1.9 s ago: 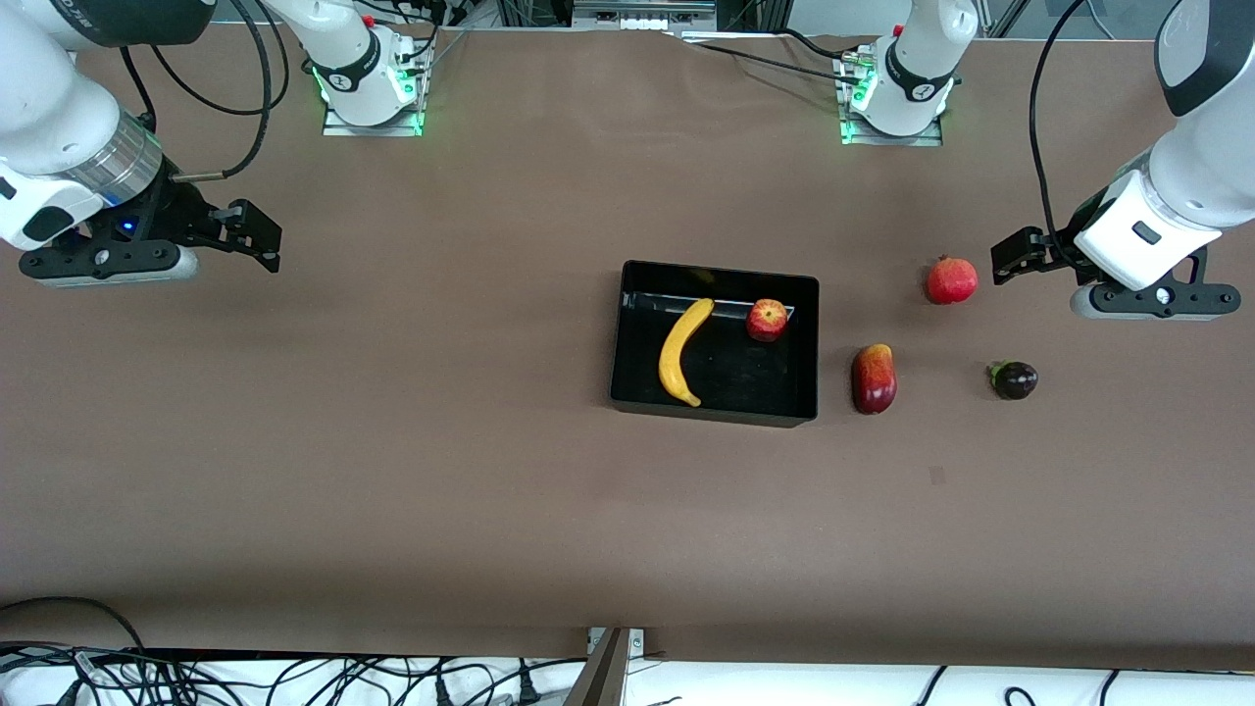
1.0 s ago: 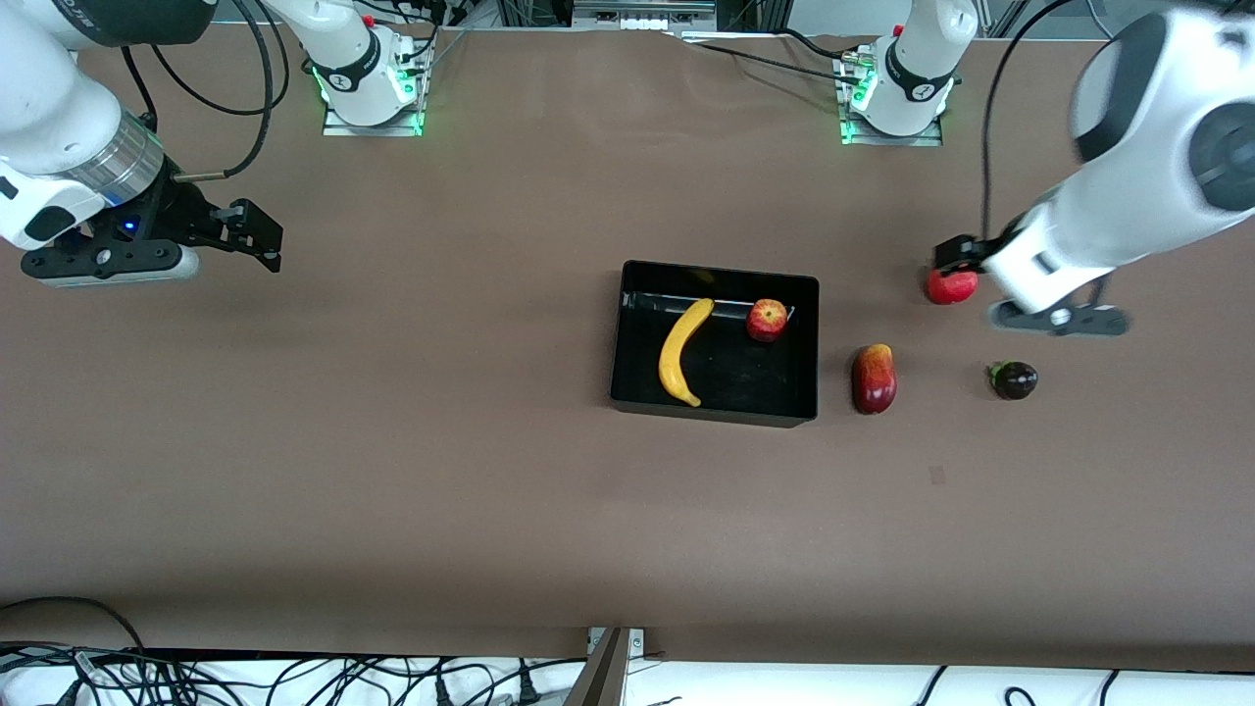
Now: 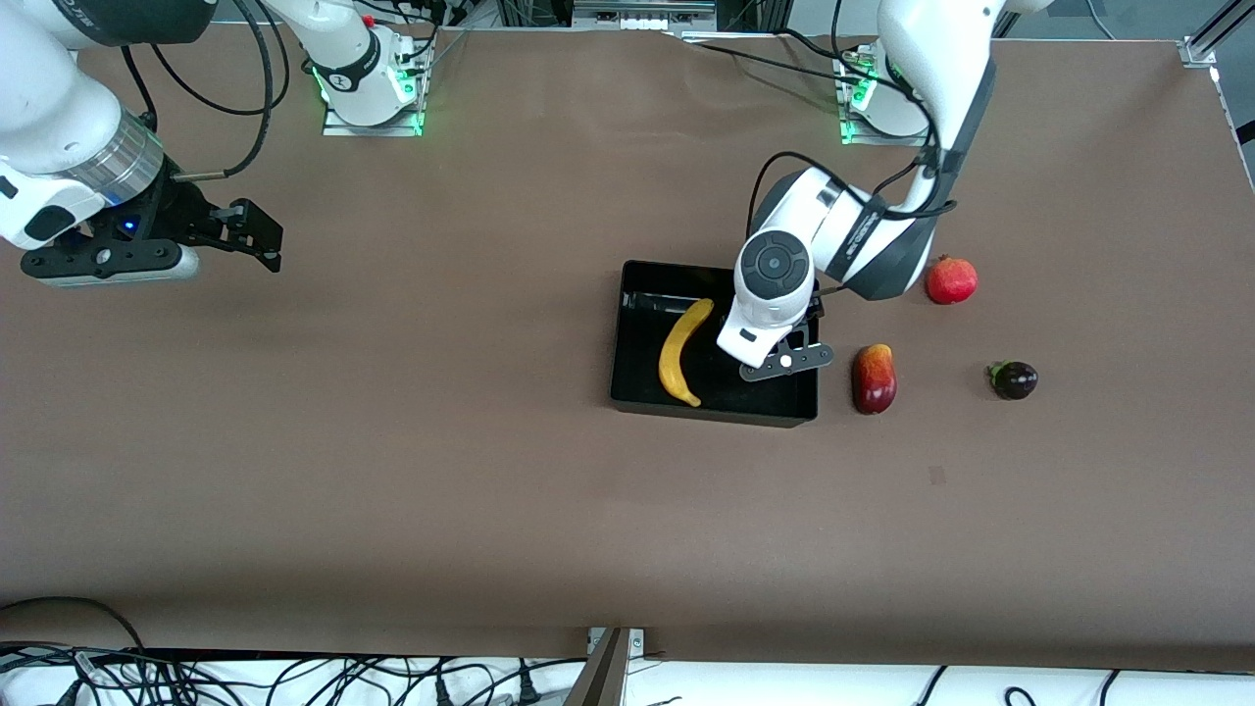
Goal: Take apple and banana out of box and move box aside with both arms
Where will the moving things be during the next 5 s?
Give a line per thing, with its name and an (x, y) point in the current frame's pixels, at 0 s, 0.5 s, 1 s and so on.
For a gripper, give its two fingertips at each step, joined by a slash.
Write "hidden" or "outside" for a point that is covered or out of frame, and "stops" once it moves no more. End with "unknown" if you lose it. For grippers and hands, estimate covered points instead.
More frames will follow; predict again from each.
yellow banana: (680, 353) (680, 353) (680, 353) (680, 353) (680, 353) (680, 353) (680, 353) (680, 353) (680, 353) (683, 353) (719, 358)
robot's left gripper: (743, 333)/(797, 320) (749, 328)/(798, 312) (747, 323)/(784, 311) (781, 321)/(822, 307) (898, 319)/(941, 315) (868, 285)/(906, 285) (867, 281)/(924, 282) (726, 286)/(784, 297) (659, 318)/(710, 325) (663, 326)/(706, 330) (674, 336)/(693, 337)

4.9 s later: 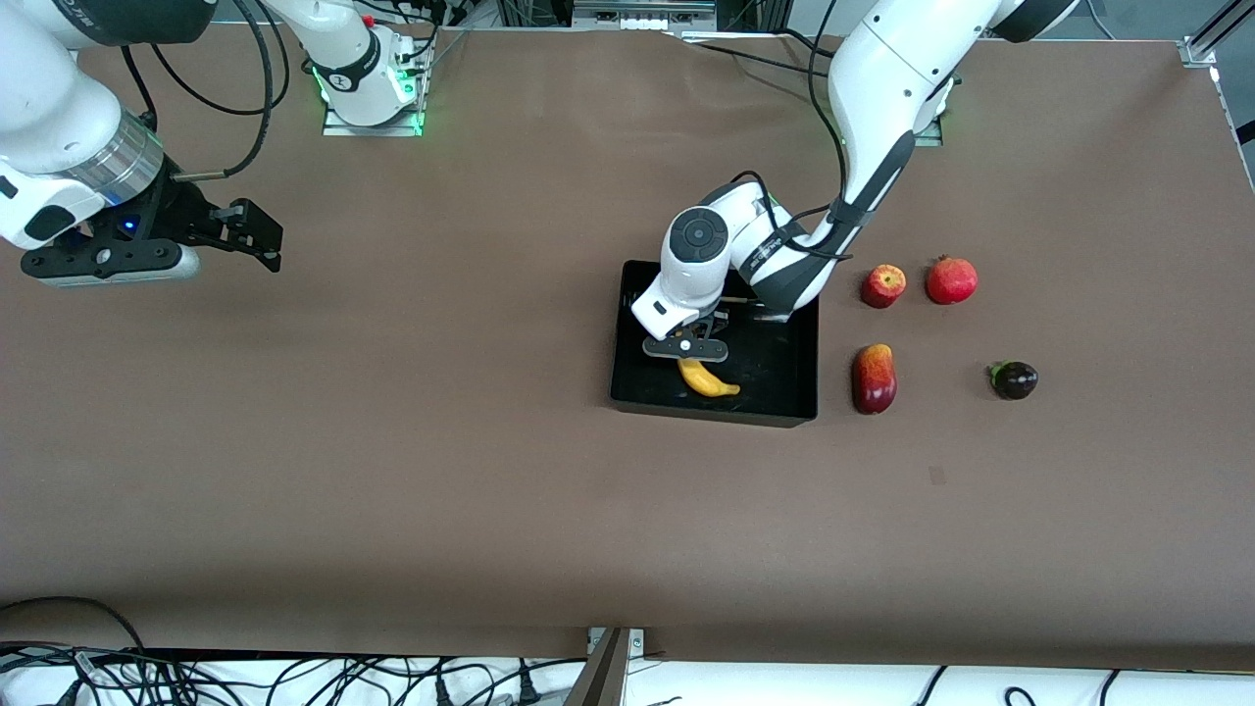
yellow banana: (700, 355) (794, 369) (893, 387) (951, 405) stops
black plastic box: (716, 343) (716, 343) (716, 343) (716, 343) (716, 343) (716, 343) (716, 343) (716, 343) (716, 343) (714, 344) (683, 371)
robot's left gripper: (673, 333)/(692, 334) (724, 338)/(746, 337) (871, 355)/(894, 359) (930, 373)/(951, 379) (927, 384)/(953, 394) (967, 372)/(1031, 393) (1021, 313)/(1096, 334) (1028, 292)/(1107, 296) (1008, 272)/(1084, 277) (1002, 262)/(1078, 267) (985, 259)/(1064, 267)
robot's right gripper: (193, 269)/(272, 264) (193, 269)/(272, 264) (193, 269)/(272, 264) (193, 269)/(272, 264) (195, 269)/(273, 264) (204, 269)/(283, 262) (309, 276)/(382, 259) (490, 297)/(551, 293) (596, 291)/(646, 300) (613, 294)/(638, 299) (600, 317)/(603, 318)

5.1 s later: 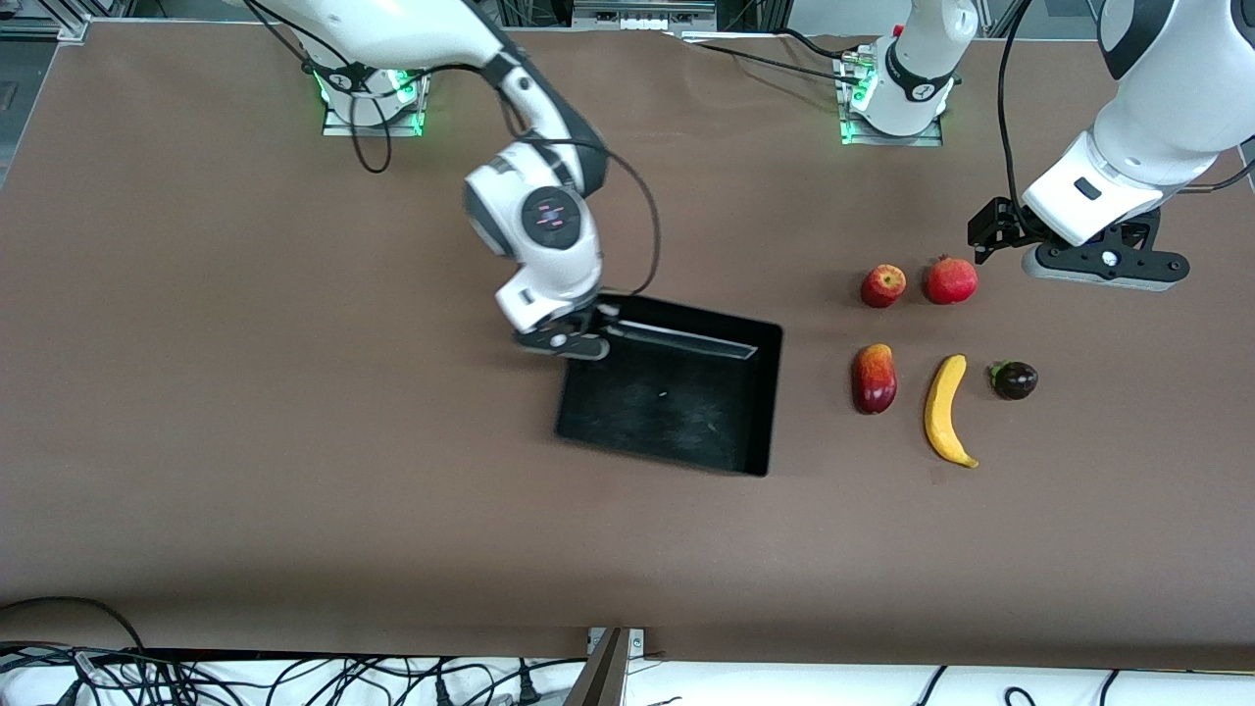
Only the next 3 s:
black plastic box: (669, 384) (548, 409) (474, 399) (403, 388) (380, 384) stops
robot's right gripper: (576, 327)/(578, 327) (435, 368)/(437, 368) (322, 363)/(325, 363) (300, 348)/(302, 348) (273, 360)/(307, 359) (206, 344)/(271, 335) (189, 309)/(257, 296)

